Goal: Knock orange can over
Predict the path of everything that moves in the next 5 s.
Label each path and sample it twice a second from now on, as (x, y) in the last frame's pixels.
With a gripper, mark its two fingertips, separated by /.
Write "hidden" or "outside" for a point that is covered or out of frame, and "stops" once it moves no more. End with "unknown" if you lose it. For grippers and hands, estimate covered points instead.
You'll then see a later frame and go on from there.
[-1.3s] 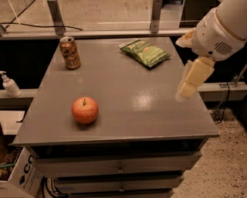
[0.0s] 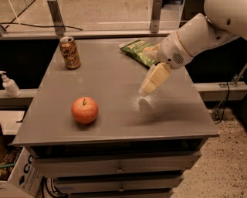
orange can: (70, 53) (70, 53) (70, 53) (70, 53) (70, 53) (70, 53) (70, 53) (70, 53) (71, 52) (74, 49) (76, 47)
gripper: (142, 93)/(144, 53) (129, 86)/(132, 49) (116, 79)/(120, 46) (100, 74)/(111, 43) (88, 72)/(101, 42) (79, 67)/(93, 39) (74, 61)/(90, 36) (66, 62)/(81, 41) (66, 60)/(78, 43) (69, 57)/(78, 44) (73, 53)/(78, 44)

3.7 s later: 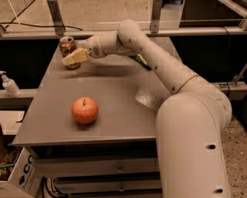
orange can: (70, 53) (72, 51) (75, 49) (79, 46) (87, 43) (95, 47) (104, 63) (111, 70) (115, 73) (116, 73) (114, 74)
gripper: (64, 62)/(78, 43) (67, 59)/(78, 43) (70, 55)/(78, 44) (76, 53)/(80, 43) (86, 52)/(88, 41) (96, 57)/(96, 45) (108, 72)/(107, 61) (115, 80)/(114, 68) (119, 82)/(119, 70) (120, 82)/(119, 70) (121, 86)/(120, 68)

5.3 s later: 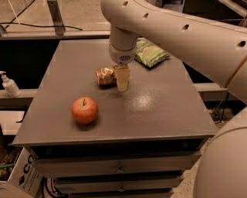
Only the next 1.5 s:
orange can: (112, 75) (110, 70) stops
gripper: (122, 89)/(121, 66) (124, 92)/(123, 63) (130, 92)/(131, 60) (138, 91)/(143, 58)

